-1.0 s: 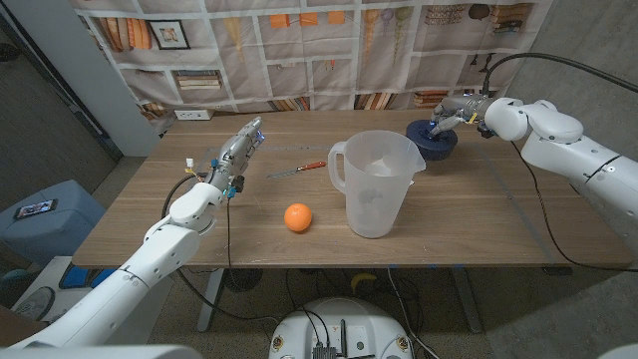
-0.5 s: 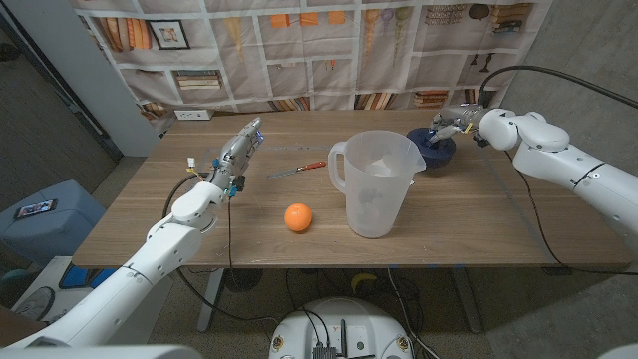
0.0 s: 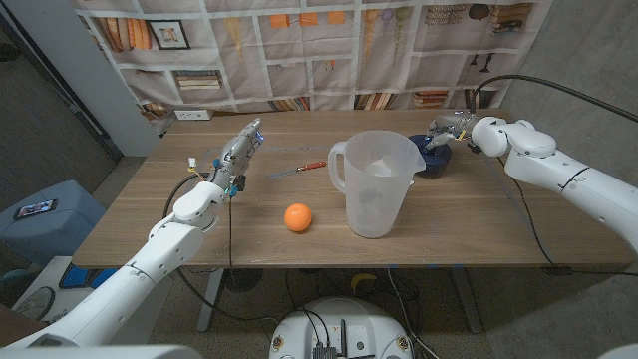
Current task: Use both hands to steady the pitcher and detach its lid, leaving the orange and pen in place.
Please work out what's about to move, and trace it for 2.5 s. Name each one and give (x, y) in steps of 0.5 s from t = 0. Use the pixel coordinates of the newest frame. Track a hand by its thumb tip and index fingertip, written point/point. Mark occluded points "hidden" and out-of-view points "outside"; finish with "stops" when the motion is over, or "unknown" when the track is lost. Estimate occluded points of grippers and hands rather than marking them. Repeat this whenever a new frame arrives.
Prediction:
right robot hand: (425, 150)/(428, 138) (424, 154)/(425, 141) (422, 155)/(422, 142) (420, 156)/(419, 143) (416, 149)/(418, 136) (412, 141)/(416, 128)

